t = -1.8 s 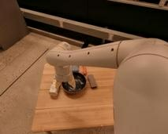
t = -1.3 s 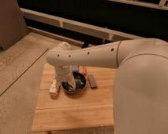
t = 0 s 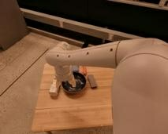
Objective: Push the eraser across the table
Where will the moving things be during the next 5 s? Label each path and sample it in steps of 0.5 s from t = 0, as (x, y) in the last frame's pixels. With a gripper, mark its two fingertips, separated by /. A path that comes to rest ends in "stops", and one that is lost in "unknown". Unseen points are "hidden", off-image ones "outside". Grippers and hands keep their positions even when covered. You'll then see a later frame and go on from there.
robot's right gripper: (58, 88)/(74, 86) (60, 83)/(76, 79) (60, 80)/(75, 75) (70, 85)/(84, 79) (77, 86)/(90, 81) (77, 86)/(90, 81) (82, 89)/(96, 86) (90, 91)/(104, 89) (90, 86)/(102, 83) (89, 88)/(102, 86) (93, 90)/(106, 89)

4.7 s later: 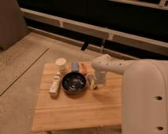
grey rectangular eraser: (92, 81) (92, 81) (92, 76) (92, 74) (92, 74) (92, 74) (92, 74) (92, 74) (94, 70) (96, 69) (97, 68)
robot's right gripper: (91, 89)/(104, 88) (93, 90)/(106, 88) (88, 87)/(100, 84) (92, 83)/(104, 80) (95, 80)/(106, 76) (92, 80)/(104, 76) (90, 80)/(102, 76) (92, 79)/(104, 74) (93, 78)/(104, 74) (93, 67)/(103, 62) (91, 64)/(101, 59)

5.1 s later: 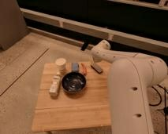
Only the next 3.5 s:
grey rectangular eraser: (97, 68) (97, 68) (97, 68) (95, 67) (89, 62) stops
robot's right gripper: (91, 64)/(101, 59) (94, 68)/(104, 62) (102, 68)/(113, 63) (97, 68)/(107, 64) (90, 58)/(99, 53) (84, 49)/(93, 44) (84, 53)/(93, 47) (85, 59)/(93, 53)

